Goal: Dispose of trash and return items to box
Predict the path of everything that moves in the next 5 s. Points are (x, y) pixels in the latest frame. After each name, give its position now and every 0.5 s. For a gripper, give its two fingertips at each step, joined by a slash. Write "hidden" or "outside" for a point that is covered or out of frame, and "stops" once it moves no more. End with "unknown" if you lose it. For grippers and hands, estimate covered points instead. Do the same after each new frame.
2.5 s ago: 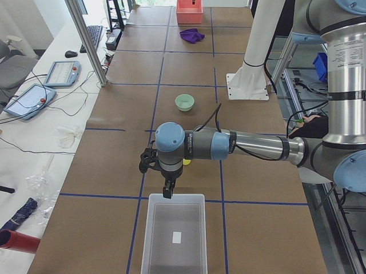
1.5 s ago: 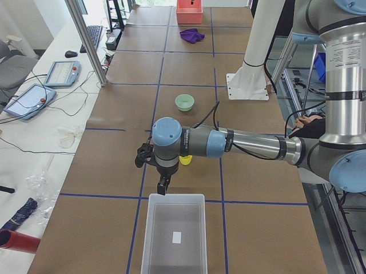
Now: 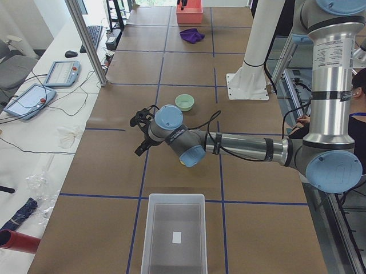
yellow cup: (185, 158) (185, 158) (185, 158) (185, 157) (186, 155) (186, 161) (179, 180) (173, 201) (169, 222) (166, 241) (164, 253)
robot's left gripper: (141, 152)/(154, 139) (162, 162)/(168, 147) (175, 160)/(177, 151) (180, 163)/(182, 155) (183, 159)/(183, 159) (185, 161)/(186, 161) (177, 179)/(177, 179) (163, 210)/(163, 209) (160, 229)/(160, 229) (155, 231)/(162, 221) (141, 201)/(155, 185)

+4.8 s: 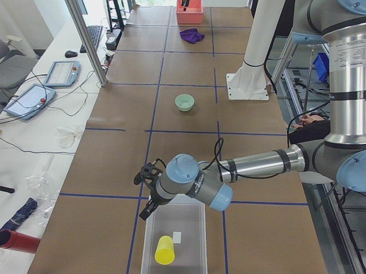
yellow cup: (165, 251) (163, 256) (161, 260) (159, 259) (157, 259) stops
purple cloth: (192, 35) (192, 35) (191, 33) (189, 28) (187, 22) (185, 18) (186, 15) (187, 13) stops
robot's left gripper: (144, 216)/(158, 198) (139, 192)/(154, 176) (135, 188)/(151, 173) (135, 188)/(151, 172) (135, 187)/(151, 172) (135, 187)/(151, 172) (136, 185)/(151, 170) (135, 182)/(150, 167) (138, 157)/(150, 142) (148, 125)/(156, 111) (168, 109)/(169, 97)
robot's right gripper: (185, 12)/(183, 8) (187, 27)/(186, 22) (190, 39)/(189, 33) (191, 38)/(191, 37) (190, 27)/(190, 27) (189, 2)/(189, 2) outside outside outside outside outside

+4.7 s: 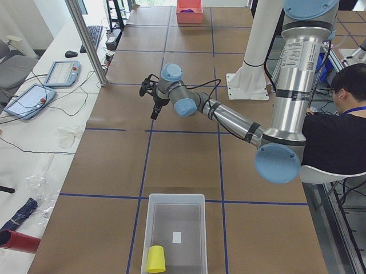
light green bowl: hidden hidden hidden (182, 102) (176, 103) (169, 104) (162, 129) (159, 161) (178, 194) (186, 216) (182, 227)
robot's left gripper: (154, 118)/(160, 105) (173, 108)/(173, 97) (182, 112)/(181, 103) (185, 110)/(185, 105) (182, 103)/(182, 103) (169, 106)/(169, 106) (158, 128)/(158, 128) (146, 166)/(146, 166) (167, 201)/(168, 200) (178, 220)/(178, 220) (172, 222)/(179, 215)

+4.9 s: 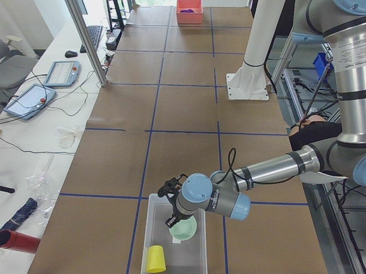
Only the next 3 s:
robot's left gripper: (174, 222)/(180, 216) (160, 218)/(175, 202) (171, 220)/(180, 199) (174, 220)/(182, 198) (172, 219)/(180, 197) stops
robot's right gripper: outside outside (190, 2)/outside (193, 3)/outside stops

